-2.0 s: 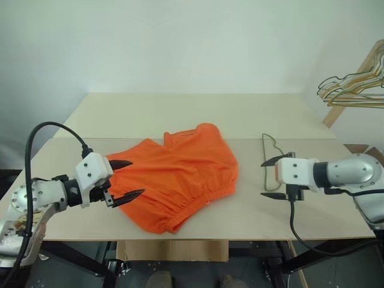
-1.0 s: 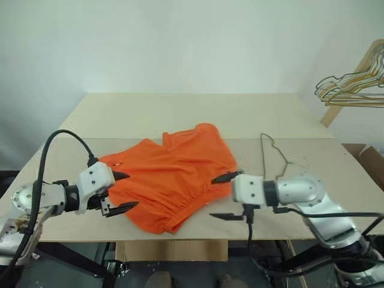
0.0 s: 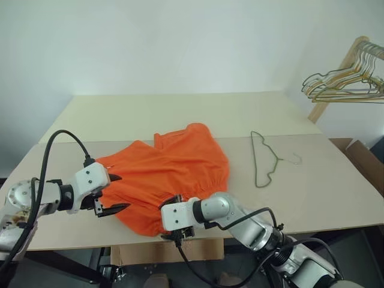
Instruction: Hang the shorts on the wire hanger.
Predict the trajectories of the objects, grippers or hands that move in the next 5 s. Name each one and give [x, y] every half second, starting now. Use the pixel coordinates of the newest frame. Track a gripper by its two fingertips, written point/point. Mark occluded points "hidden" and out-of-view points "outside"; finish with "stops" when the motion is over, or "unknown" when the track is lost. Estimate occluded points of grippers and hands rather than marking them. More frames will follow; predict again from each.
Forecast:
orange shorts: [166, 177] [166, 176] [183, 170] [188, 175] [189, 175] [188, 174] [186, 175] [181, 182] [175, 189] [171, 193] [172, 193]
green wire hanger: [265, 160] [265, 160] [264, 160] [261, 158] [262, 158] [261, 158] [259, 157] stops
left gripper: [122, 178]/[130, 205] [124, 176]/[132, 202] [121, 181]/[127, 206] [126, 193]/[129, 217] [128, 188]/[131, 211] [127, 183]/[128, 202] [123, 195]/[125, 202] [116, 204]/[117, 220] [109, 213]/[108, 238] [95, 210]/[95, 242] [135, 173]/[142, 202]
right gripper: [158, 208]/[161, 236] [165, 218]/[166, 224] [211, 196]/[211, 201] [231, 197]/[232, 202] [228, 198]/[229, 203] [228, 198]/[229, 203] [229, 198]/[230, 204] [231, 200]/[234, 210] [234, 203]/[239, 216] [244, 194]/[250, 208] [238, 169]/[243, 175]

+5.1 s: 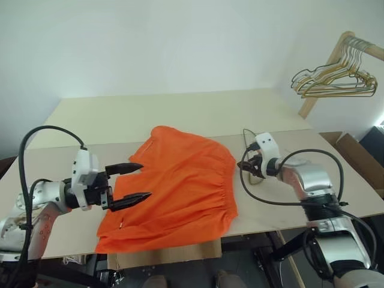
green wire hanger: [258, 156] [253, 156] [248, 155] [236, 132] [216, 93] [178, 84] [178, 91] [176, 93] [169, 83] [173, 80] [175, 83]
left gripper: [143, 166]/[151, 194] [151, 171]/[158, 199] [152, 171]/[160, 199] [160, 149]/[163, 169] [172, 113]/[169, 121] [166, 84]/[165, 88] [164, 86]/[163, 89] [164, 90]/[164, 93] [156, 84]/[157, 87] stops
right gripper: [237, 164]/[241, 169] [240, 169]/[243, 173] [240, 173]/[243, 175] [234, 159]/[236, 161] [224, 134]/[225, 137] [200, 134]/[199, 137] [201, 137]/[198, 141] [211, 140]/[204, 148] [225, 150]/[221, 159] [213, 157]/[215, 163] [205, 158]/[206, 163]

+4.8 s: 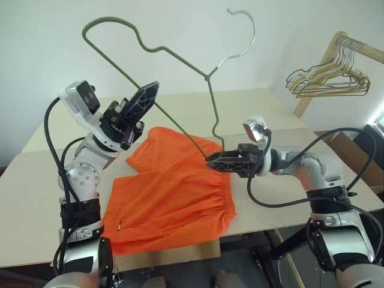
orange shorts: [169, 193] [169, 193] [169, 193] [171, 193] [168, 194] [168, 194] [169, 194] [170, 193] [172, 192] [177, 190] [180, 188]
green wire hanger: [175, 81] [176, 85] [180, 84] [243, 129] [278, 181] [276, 195] [260, 196] [244, 184] [240, 179] [241, 180] [243, 170]
left gripper: [158, 82]/[158, 85] [159, 85]/[159, 88] [169, 102]/[171, 108] [167, 149]/[176, 164] [170, 164]/[178, 185] [172, 168]/[179, 190] [171, 170]/[179, 192] [170, 170]/[179, 192] [170, 172]/[179, 194] [172, 175]/[181, 198] [173, 176]/[181, 199]
right gripper: [206, 158]/[207, 164] [204, 157]/[204, 160] [204, 155]/[204, 158] [251, 180]/[251, 183] [289, 224]/[289, 226] [290, 237]/[290, 239] [277, 238]/[277, 240] [258, 220]/[258, 223] [251, 210]/[251, 212] [254, 211]/[254, 213] [254, 198]/[254, 201]

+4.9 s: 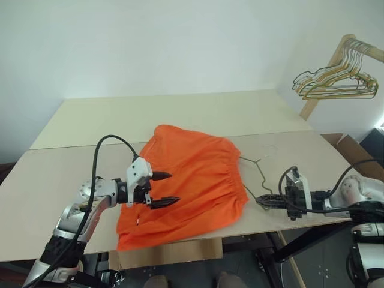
orange shorts: [181, 188] [179, 187] [181, 185] [183, 184] [184, 179] [183, 174] [180, 177] [177, 181] [174, 183] [172, 185] [169, 184]
green wire hanger: [244, 171] [236, 165] [236, 160] [236, 154] [232, 142] [221, 132] [205, 140] [196, 145] [192, 144] [190, 144] [187, 138]
left gripper: [172, 175]/[181, 199] [175, 177]/[182, 200] [175, 180]/[182, 204] [175, 184]/[181, 207] [172, 168]/[181, 191] [166, 115]/[177, 138] [167, 105]/[171, 129] [170, 122]/[170, 145] [168, 132]/[171, 144] [166, 136]/[170, 144] [163, 133]/[166, 140]
right gripper: [256, 199]/[256, 201] [248, 196]/[248, 199] [247, 189]/[247, 192] [246, 182]/[246, 184] [243, 173]/[243, 175] [240, 165]/[241, 167] [233, 166]/[233, 169] [227, 167]/[227, 170] [225, 166]/[225, 168] [225, 163]/[224, 166] [239, 152]/[232, 165]

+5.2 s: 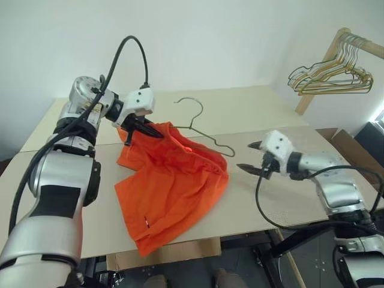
orange shorts: [168, 183] [165, 182] [164, 181] [165, 180] [172, 179] [171, 181] [177, 182] [187, 170] [190, 170] [193, 173] [197, 177]
green wire hanger: [185, 134] [184, 131] [183, 129] [181, 128] [176, 128] [172, 136] [169, 142] [181, 131] [185, 133] [190, 135] [193, 137]
left gripper: [160, 130]/[164, 137] [159, 128]/[163, 134] [158, 126]/[161, 132] [156, 125]/[159, 131] [151, 124]/[154, 130] [145, 128]/[148, 135] [140, 132]/[143, 139] [154, 129]/[157, 136] [156, 131]/[160, 138] [161, 133]/[165, 140] [164, 134]/[168, 142]
right gripper: [248, 146]/[236, 165] [233, 162]/[222, 175] [226, 171]/[217, 179] [222, 169]/[221, 173] [229, 165]/[229, 168] [228, 166]/[228, 169] [234, 164]/[234, 167] [233, 133]/[232, 137] [231, 131]/[229, 135] [229, 134]/[225, 142] [230, 136]/[225, 148]

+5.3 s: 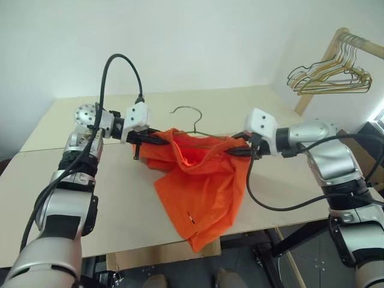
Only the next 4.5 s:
orange shorts: [199, 179] [203, 179] [211, 173] [211, 174] [210, 176] [209, 176] [212, 174] [234, 169] [284, 159] [327, 149]
green wire hanger: [194, 138] [200, 138] [213, 127] [215, 128] [215, 130] [215, 131] [219, 127] [254, 122] [330, 118] hidden
left gripper: [165, 135]/[169, 143] [166, 130]/[166, 144] [155, 115]/[157, 138] [153, 124]/[157, 138] [150, 131]/[153, 139] [146, 131]/[149, 140] [138, 123]/[143, 138] [130, 109]/[136, 132] [145, 115]/[150, 139] [153, 117]/[159, 140]
right gripper: [231, 137]/[225, 152] [234, 142]/[229, 150] [245, 137]/[240, 144] [246, 138]/[241, 146] [245, 141]/[240, 148] [246, 141]/[241, 149] [250, 140]/[245, 147] [279, 142]/[275, 147] [329, 139]/[325, 144] [365, 124]/[361, 127]

